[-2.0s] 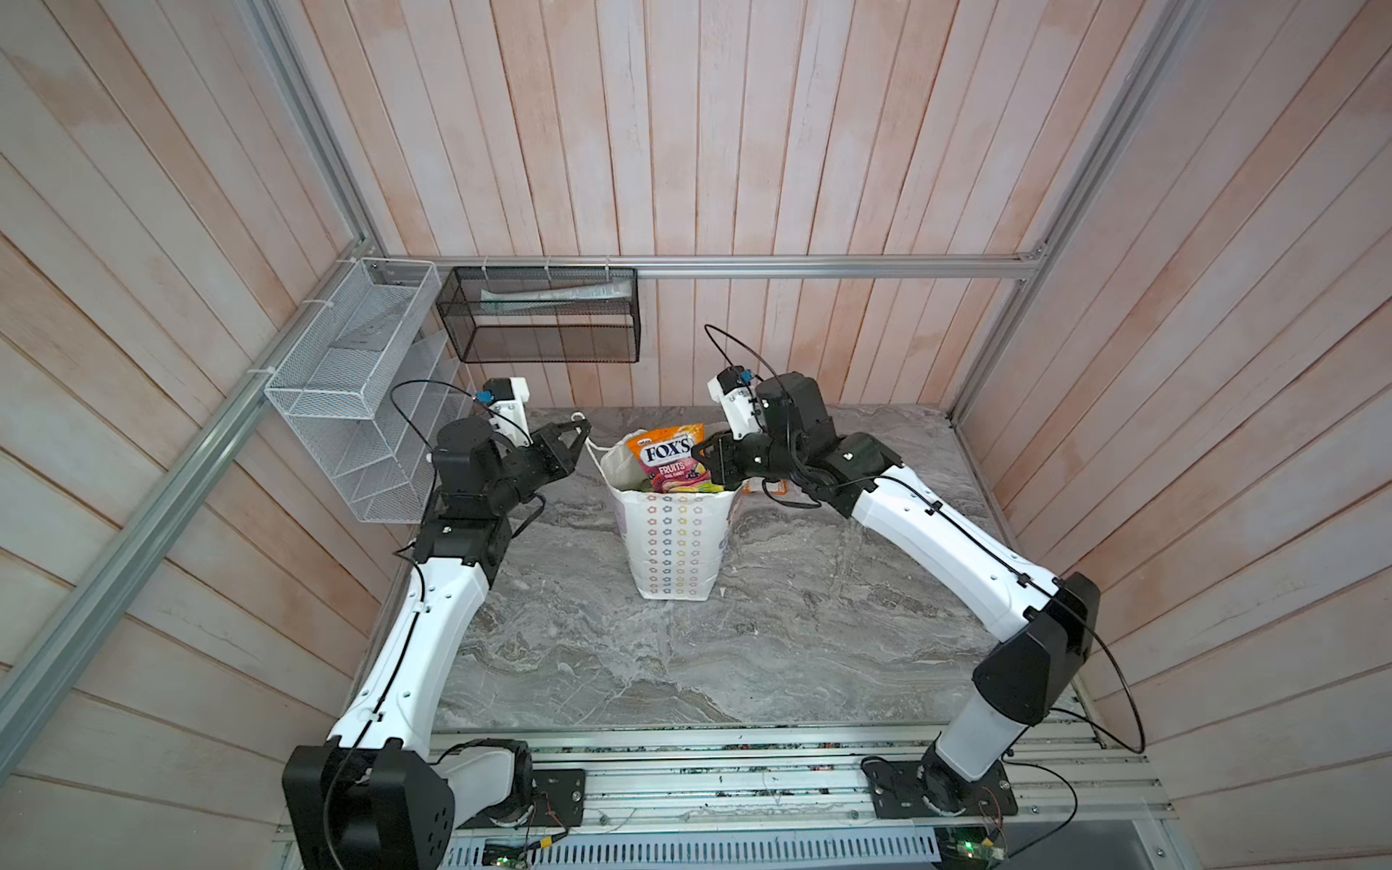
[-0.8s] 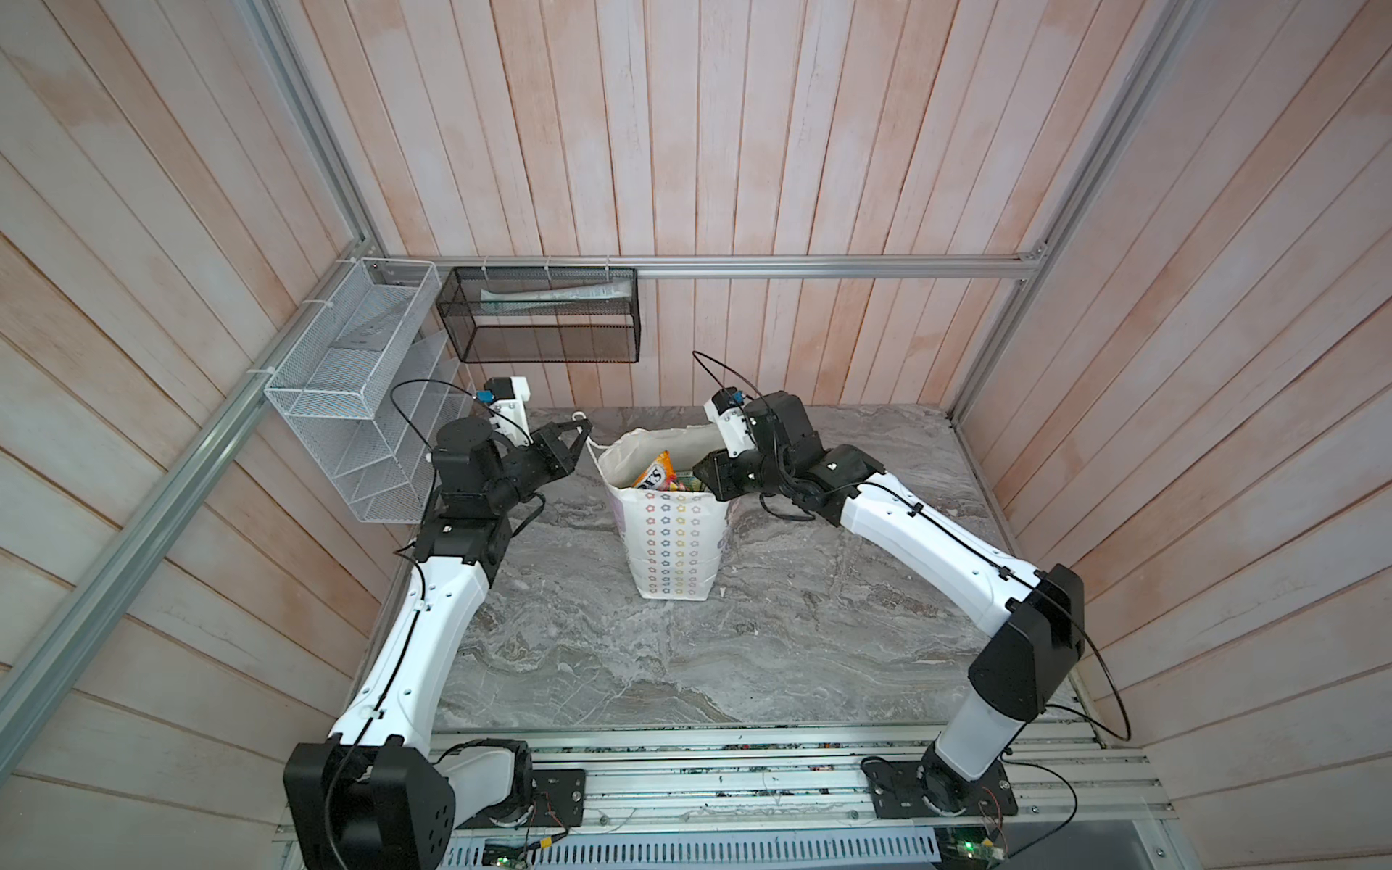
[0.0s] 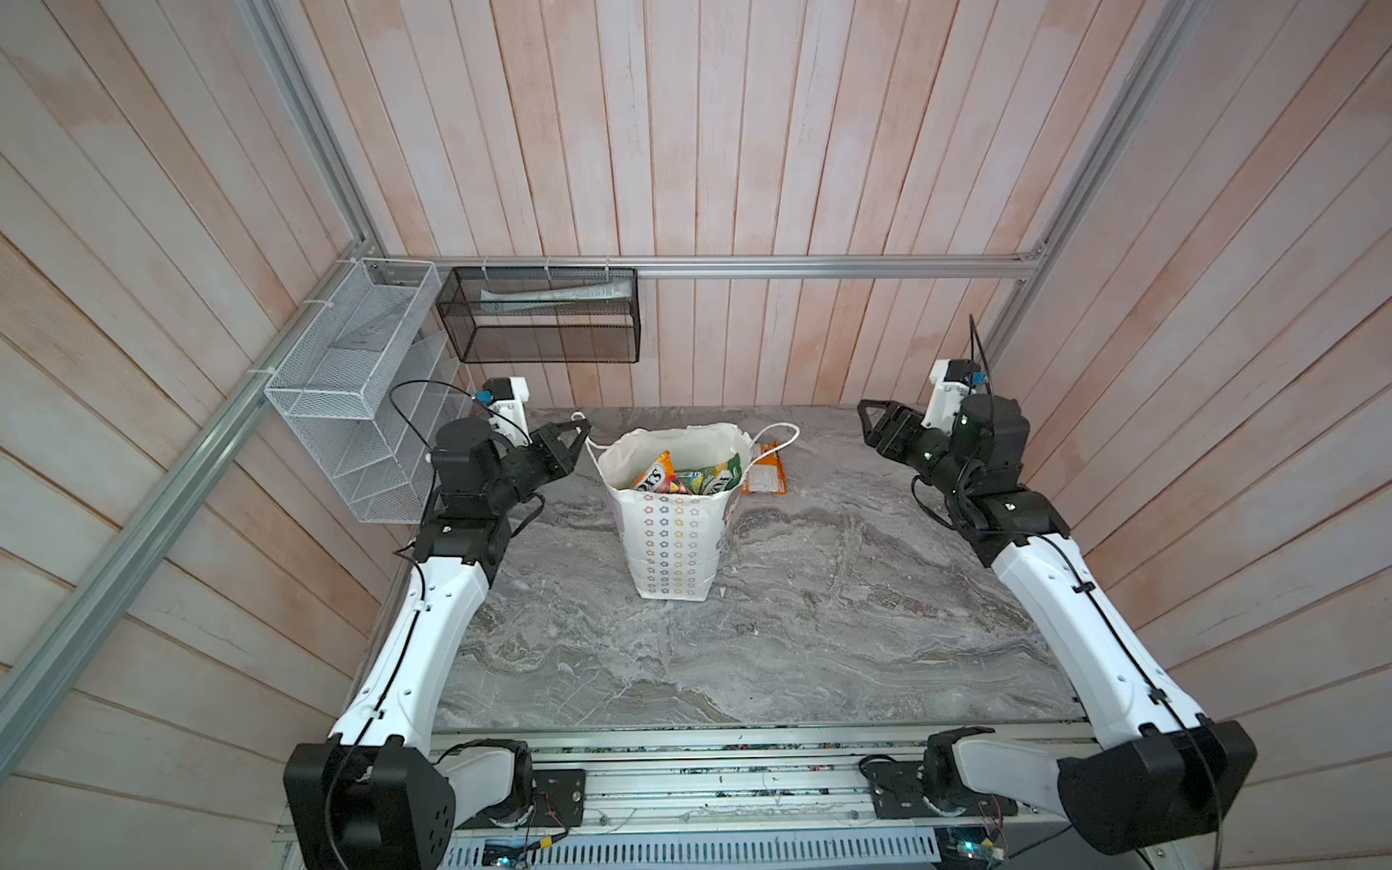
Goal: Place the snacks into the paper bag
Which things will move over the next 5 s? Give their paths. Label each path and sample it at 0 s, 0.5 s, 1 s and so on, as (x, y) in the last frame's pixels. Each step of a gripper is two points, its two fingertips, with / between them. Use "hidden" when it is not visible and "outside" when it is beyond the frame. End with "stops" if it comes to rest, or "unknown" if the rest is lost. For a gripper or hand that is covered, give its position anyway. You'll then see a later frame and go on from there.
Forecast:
orange Fox's candy packet: (763, 470) (763, 470) (763, 470) (763, 469) (768, 469) (791, 476) (817, 443) (796, 391) (734, 373) (688, 369) (670, 388)
robot's right gripper: (859, 405)/(888, 417) (808, 469)/(826, 481) (783, 472)/(795, 482) (776, 477)/(783, 482) (777, 482)/(777, 483) (792, 473)/(793, 473) (832, 425)/(833, 425) (817, 362)/(818, 363) (730, 327)/(731, 327) (677, 341)/(678, 341) (661, 339)/(662, 338)

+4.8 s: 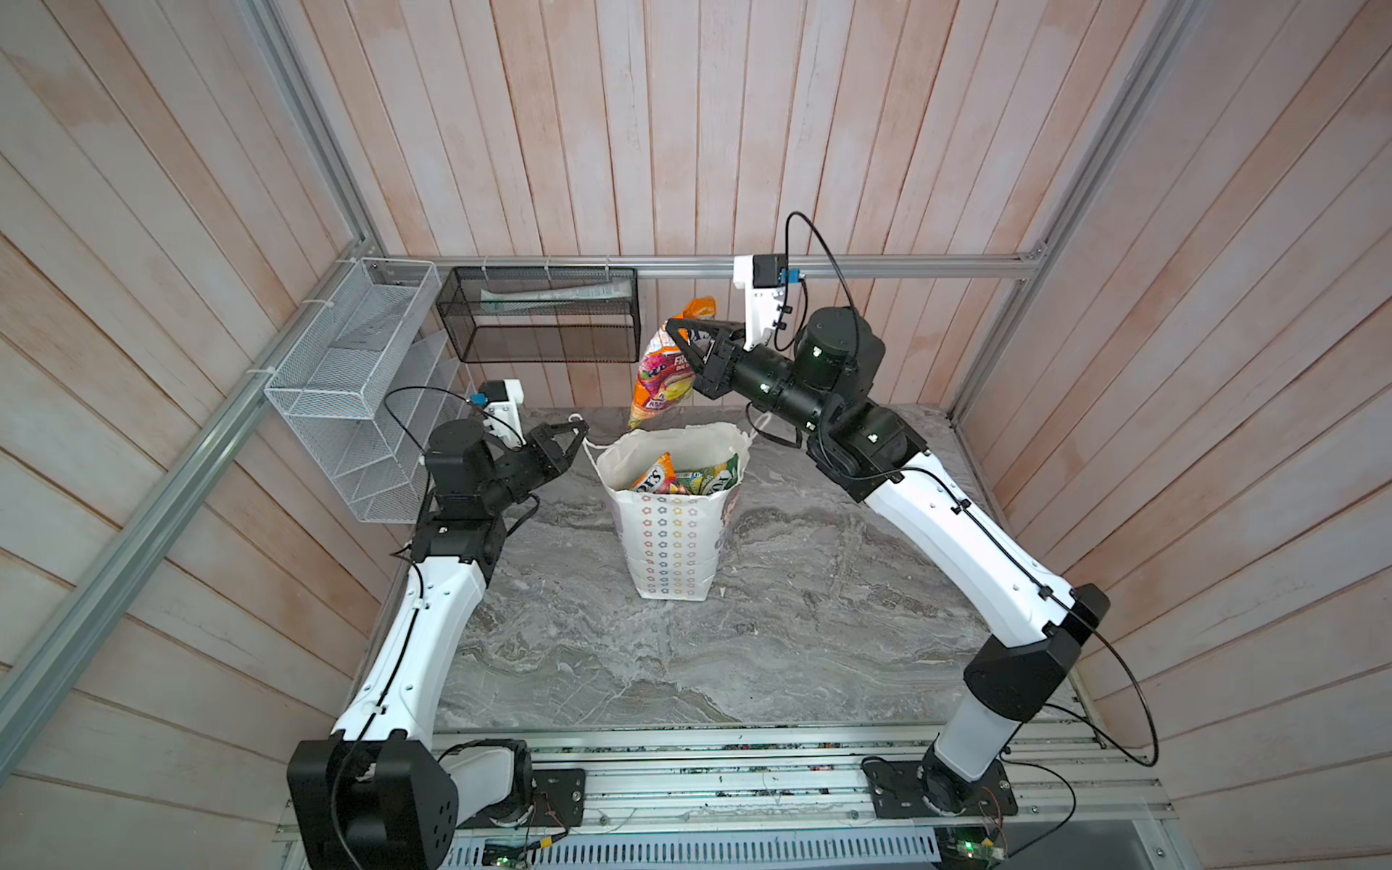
orange Fox's candy packet: (670, 363) (670, 425) (681, 437) (684, 443) (682, 452) (680, 462) (677, 463) (678, 461) (671, 465) (676, 469) (683, 470)
robot's right gripper: (667, 325)/(668, 325) (663, 401)/(664, 401) (673, 403)/(674, 403) (677, 411)/(678, 410) (678, 421)/(679, 421) (669, 444)/(670, 444) (660, 428)/(681, 429) (678, 412)/(695, 410) (664, 463)/(680, 459) (681, 471)/(701, 470) (671, 433)/(702, 431)

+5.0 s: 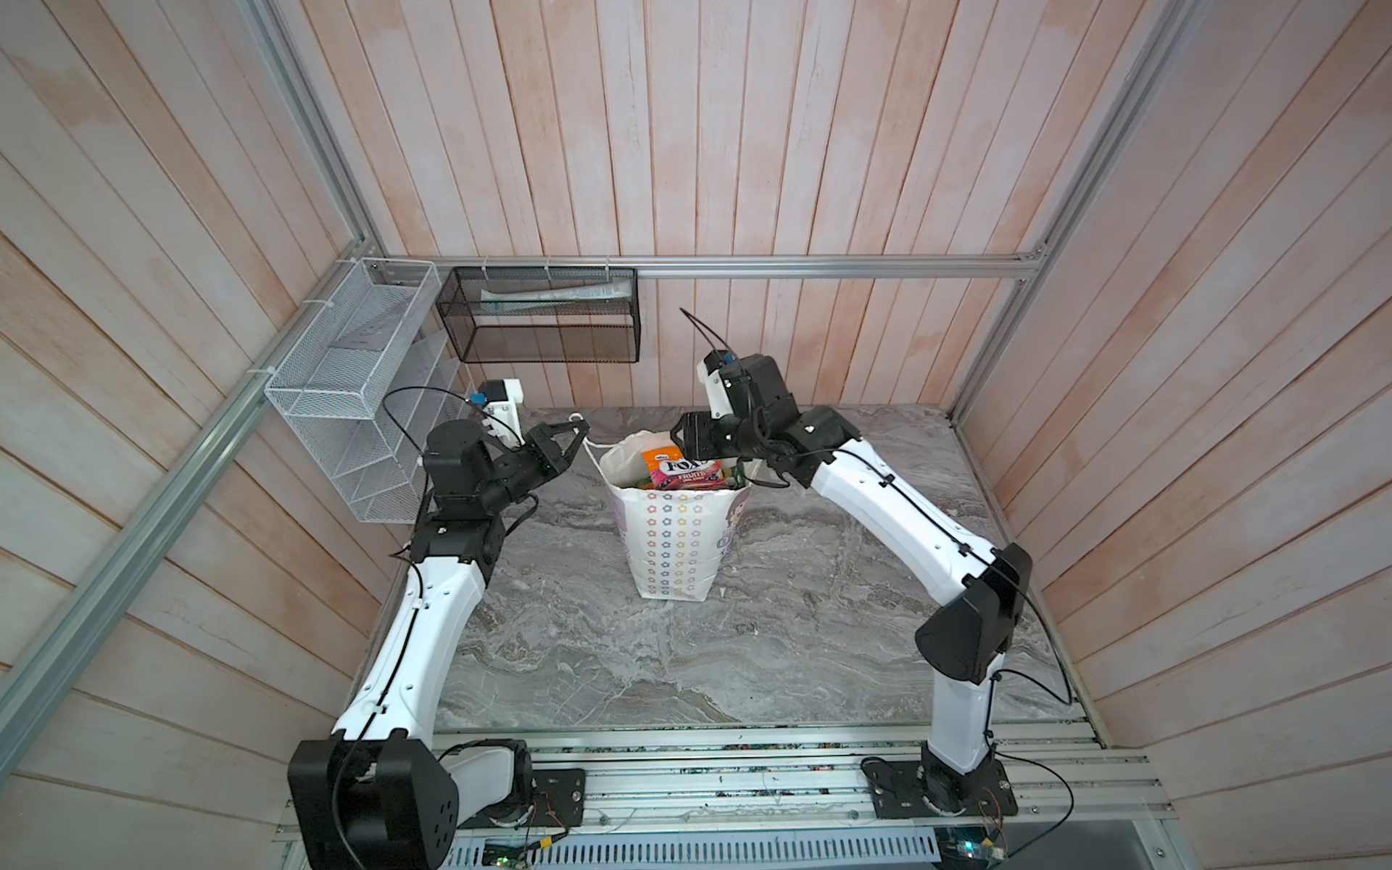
white patterned paper bag: (674, 513) (675, 513) (676, 513) (682, 512) (709, 497) (731, 482) (723, 502) (720, 518) (710, 518) stops
orange Fox's candy packet: (683, 470) (684, 470) (685, 470) (687, 469) (706, 455) (721, 444) (709, 474) (711, 491) (697, 494) stops
green snack packet: (729, 478) (730, 477) (731, 476) (733, 475) (749, 458) (767, 444) (760, 471) (762, 485) (750, 485) stops
robot's left gripper: (585, 425)/(586, 425) (585, 425)/(586, 425) (585, 425)/(586, 425) (586, 426)/(587, 426) (681, 403)/(682, 402) (680, 388)/(681, 387) (684, 415)/(685, 415) (689, 432)/(690, 431) (656, 426)/(695, 414) (643, 433)/(687, 421) (618, 405)/(669, 394)
robot's right gripper: (671, 433)/(702, 431) (763, 390)/(810, 391) (774, 439)/(798, 444) (762, 430)/(762, 430) (769, 409)/(770, 409) (776, 382)/(776, 382) (769, 415)/(769, 415) (774, 434)/(775, 434) (786, 430)/(799, 440) (798, 428)/(814, 441) (822, 416)/(845, 436)

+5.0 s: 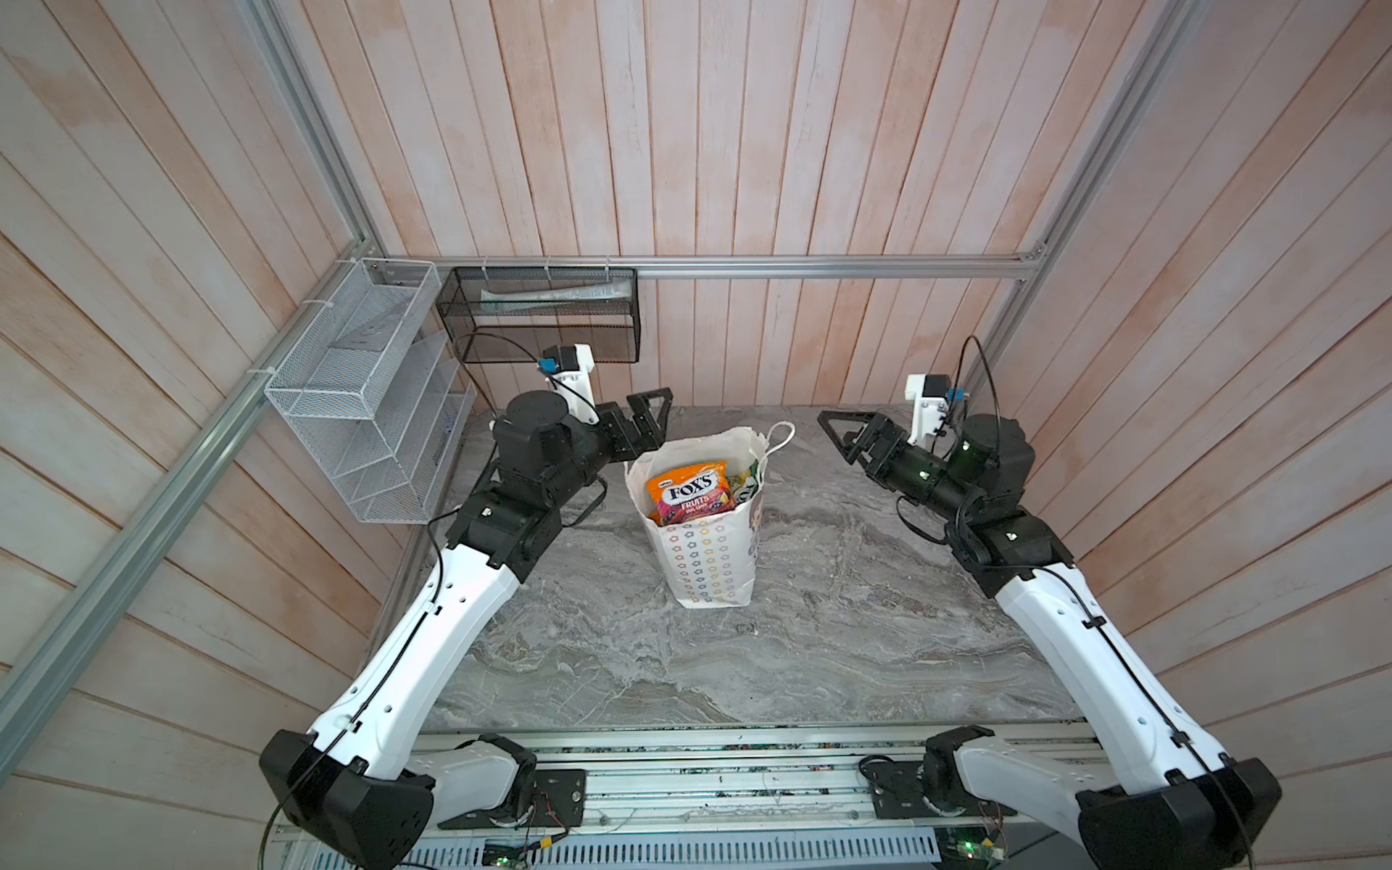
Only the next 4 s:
robot's left gripper: (618, 405)/(669, 394) (504, 398)/(557, 375) (478, 530)/(523, 493) (466, 565)/(517, 537) (493, 537)/(546, 524) (497, 534)/(550, 524) stops
robot's right gripper: (822, 416)/(845, 436) (916, 397)/(952, 415) (932, 521)/(975, 550) (914, 551)/(968, 566) (886, 523)/(938, 524) (875, 527)/(926, 524) stops

